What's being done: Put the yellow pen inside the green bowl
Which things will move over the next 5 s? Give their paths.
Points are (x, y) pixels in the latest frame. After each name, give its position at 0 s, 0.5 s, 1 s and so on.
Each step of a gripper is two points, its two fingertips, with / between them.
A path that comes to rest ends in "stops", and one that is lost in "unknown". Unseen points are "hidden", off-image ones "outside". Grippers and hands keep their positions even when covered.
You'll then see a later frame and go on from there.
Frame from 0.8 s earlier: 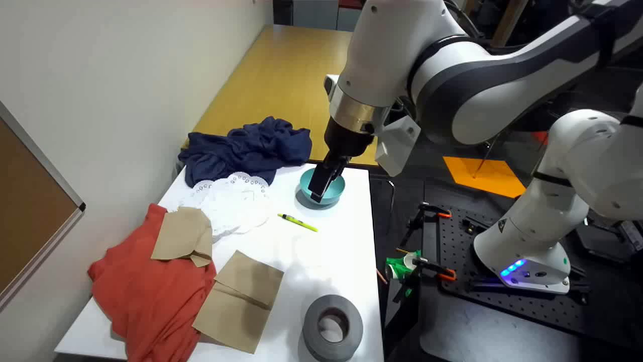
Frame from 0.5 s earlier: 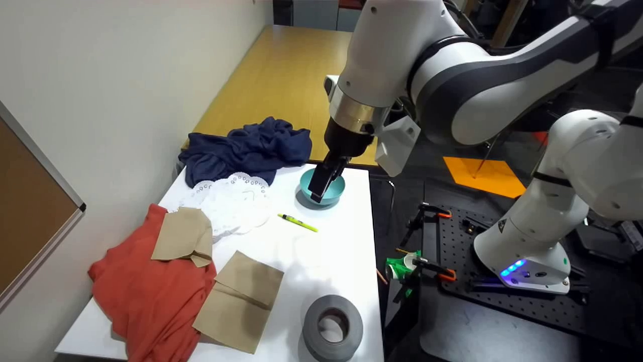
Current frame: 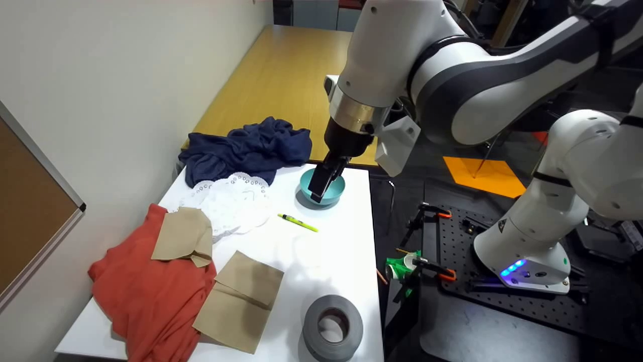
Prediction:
gripper: (334, 173)/(315, 198) (334, 173)/(315, 198) (334, 170)/(315, 192) (330, 171)/(315, 191) (316, 182)/(302, 201) (312, 193)/(298, 211) (311, 199)/(298, 216) (311, 196)/(298, 213) (307, 199)/(294, 216) (304, 206)/(291, 223) (300, 211)/(290, 225)

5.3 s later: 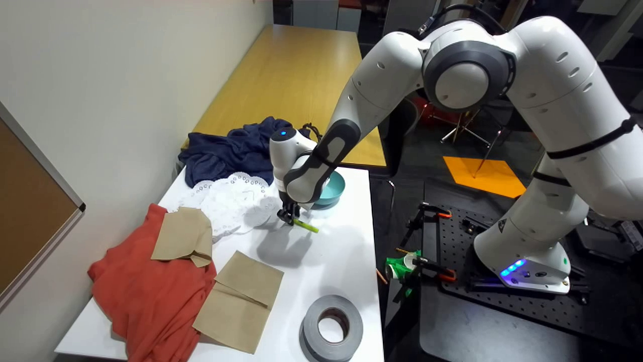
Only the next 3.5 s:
yellow pen: (298, 222) (297, 222) (294, 204) (305, 178) (312, 172) (318, 171) (321, 181) (321, 183)
gripper: (297, 215)/(291, 223) (292, 217)/(290, 220) (287, 199)/(284, 202) (300, 169)/(296, 172) (309, 153)/(305, 155) (314, 161)/(310, 162) (320, 162)/(307, 167) (318, 166)/(298, 174)

